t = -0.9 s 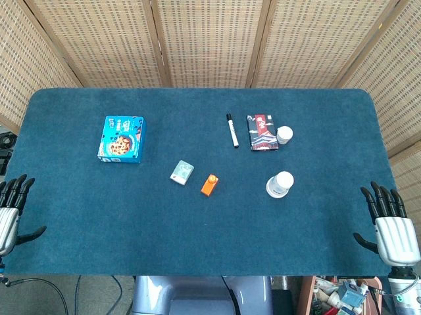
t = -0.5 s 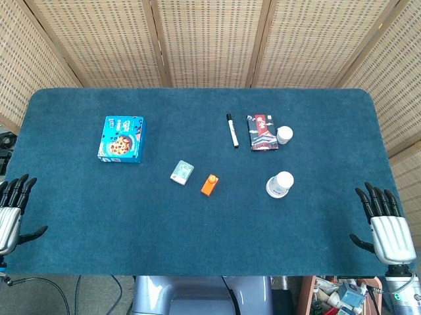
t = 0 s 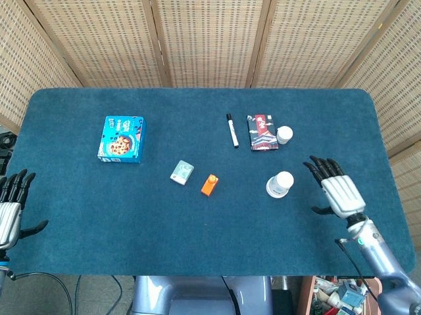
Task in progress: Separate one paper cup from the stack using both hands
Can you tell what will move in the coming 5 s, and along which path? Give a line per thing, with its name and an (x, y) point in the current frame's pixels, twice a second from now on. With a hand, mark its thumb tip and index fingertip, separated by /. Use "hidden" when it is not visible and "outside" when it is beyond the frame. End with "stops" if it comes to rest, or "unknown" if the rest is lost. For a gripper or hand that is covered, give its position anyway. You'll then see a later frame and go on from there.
stack of white paper cups: (280, 184) (280, 184) (280, 184) (278, 182) (263, 173) (224, 159) (189, 158) (188, 156) (189, 155) (191, 156) (192, 155)
single white paper cup: (279, 186) (279, 186) (278, 186) (276, 184) (261, 174) (220, 161) (185, 160) (185, 157) stops
left robot hand: (47, 221)/(35, 173) (47, 217)/(36, 170) (47, 216)/(35, 170) (48, 216)/(37, 169) (64, 204)/(56, 157) (108, 173)/(110, 130) (146, 165)/(151, 129) (161, 164)/(164, 142) (171, 162)/(171, 148) (171, 159)/(172, 148) (172, 157)/(174, 149)
right robot hand: (312, 208)/(304, 163) (293, 198)/(283, 159) (284, 194)/(278, 167) (278, 190)/(274, 170) (265, 179)/(263, 160) (228, 161)/(229, 143) (194, 158)/(196, 142) (194, 156)/(196, 141) (194, 154)/(197, 140) stops

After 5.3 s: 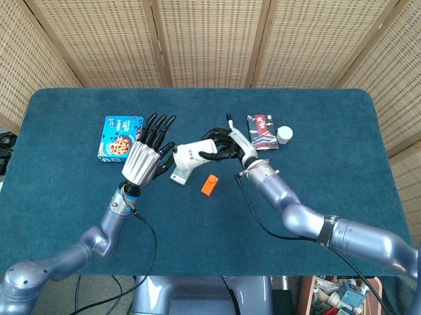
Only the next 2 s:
stack of white paper cups: (194, 154) (215, 149) (244, 154) (266, 166) (268, 173)
single white paper cup: (189, 156) (168, 161) (129, 170) (107, 182) (110, 184)
left robot hand: (174, 156)/(176, 148) (153, 157)/(155, 151) (120, 164)/(125, 155) (100, 176)/(113, 159) (92, 181)/(108, 148)
right robot hand: (199, 154)/(202, 138) (218, 149)/(221, 135) (245, 156)/(248, 140) (269, 175)/(265, 147) (285, 183)/(276, 142)

